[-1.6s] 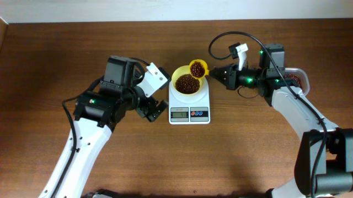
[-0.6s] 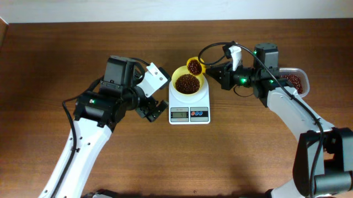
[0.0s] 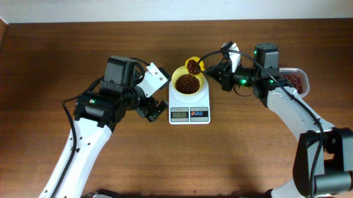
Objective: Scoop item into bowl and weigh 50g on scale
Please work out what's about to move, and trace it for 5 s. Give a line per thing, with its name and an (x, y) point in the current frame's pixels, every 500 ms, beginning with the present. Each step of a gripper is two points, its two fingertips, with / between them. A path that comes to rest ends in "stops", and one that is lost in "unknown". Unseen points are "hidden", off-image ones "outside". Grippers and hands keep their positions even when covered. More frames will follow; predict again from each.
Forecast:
yellow measuring scoop: (202, 68) (202, 68) (202, 69) (201, 70) (202, 67) (219, 59) (254, 63) (275, 76) (292, 75) (288, 90) (259, 120)
robot's right gripper: (206, 70)/(206, 70) (205, 72)/(205, 72) (205, 72)/(205, 72) (204, 72)/(204, 72) (204, 72)/(204, 72) (228, 55)/(228, 55) (259, 62)/(259, 62) (293, 85)/(293, 85) (294, 80)/(294, 80) (308, 79)/(308, 79) (255, 127)/(255, 127)

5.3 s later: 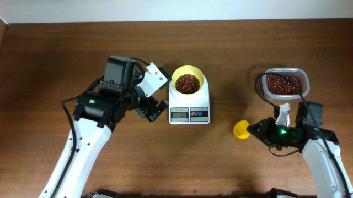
yellow measuring scoop: (250, 130) (249, 137) (249, 144) (249, 151) stops
robot's right gripper: (248, 128)/(251, 131) (240, 137)/(256, 151) (239, 135)/(259, 137) (248, 124)/(275, 121) (243, 130)/(270, 123) (246, 125)/(275, 119) (245, 122)/(273, 117) stops

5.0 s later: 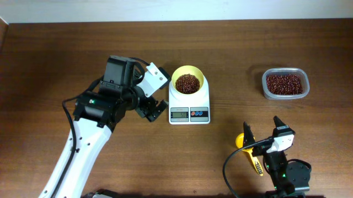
robot's left gripper: (147, 81)/(166, 103) (147, 81)/(166, 103) (147, 81)/(166, 103) (133, 102)/(155, 118) (102, 143)/(133, 153) (85, 157)/(119, 160) (68, 171)/(102, 164) (60, 174)/(94, 164) (79, 131)/(109, 122) (98, 121)/(128, 122) (102, 120)/(131, 123)
robot's right gripper: (245, 122)/(274, 117) (259, 118)/(288, 118) stops

